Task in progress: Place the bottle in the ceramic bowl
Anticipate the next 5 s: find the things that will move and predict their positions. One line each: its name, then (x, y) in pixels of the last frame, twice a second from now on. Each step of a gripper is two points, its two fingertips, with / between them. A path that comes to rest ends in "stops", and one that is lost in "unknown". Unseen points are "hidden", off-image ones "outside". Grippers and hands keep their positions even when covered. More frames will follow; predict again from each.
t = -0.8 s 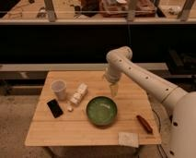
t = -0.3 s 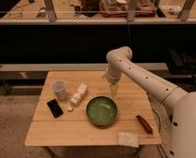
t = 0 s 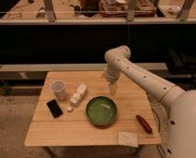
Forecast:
clear plastic bottle with white label: (78, 96) (78, 96) (78, 96) (78, 96) (78, 96) (78, 96) (78, 96) (80, 95) (85, 92) (90, 97) (95, 105)
robot's right gripper: (111, 94)/(102, 78) (101, 87)/(91, 73) (92, 89)/(81, 77) (88, 93)/(76, 81) (89, 94)/(77, 82) (91, 94)/(76, 84) (88, 97)/(73, 89) (84, 94)/(77, 90) (89, 86)/(86, 85) (94, 92)/(91, 90) (99, 100)/(94, 97)

